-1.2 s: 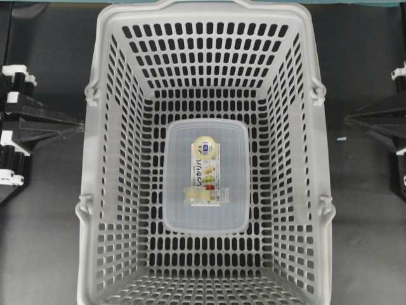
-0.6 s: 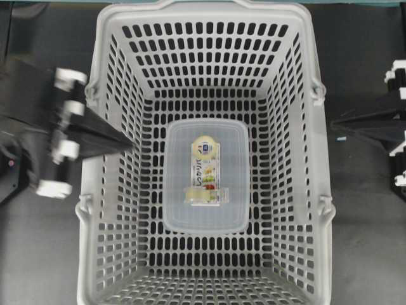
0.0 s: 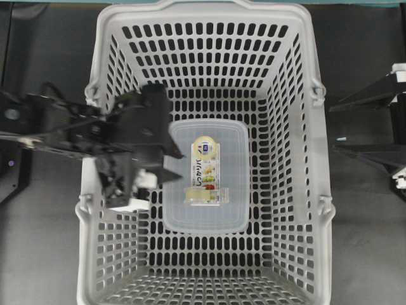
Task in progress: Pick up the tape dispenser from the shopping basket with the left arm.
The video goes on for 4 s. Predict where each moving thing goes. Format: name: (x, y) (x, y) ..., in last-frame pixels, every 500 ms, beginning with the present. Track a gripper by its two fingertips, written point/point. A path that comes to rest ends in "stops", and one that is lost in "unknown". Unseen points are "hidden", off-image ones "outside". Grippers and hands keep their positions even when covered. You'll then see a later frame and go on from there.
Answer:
clear tape dispenser: (207, 196) (207, 196) (207, 190) (210, 166) (210, 167) (214, 167) (216, 174) (219, 179) (218, 179)
left gripper: (183, 156)/(183, 177) (199, 170)/(199, 202) (205, 173)/(202, 202) (206, 161)/(205, 180) (206, 161)/(206, 180) (211, 162)/(210, 181) (212, 171)/(211, 188) (215, 175)/(214, 192) (214, 175)/(214, 192)
right gripper: (329, 109)/(332, 147) (329, 109)/(333, 147) (330, 109)/(334, 146) (333, 107)/(337, 146) (333, 107)/(337, 146) (334, 107)/(337, 146) (338, 106)/(342, 146) stops

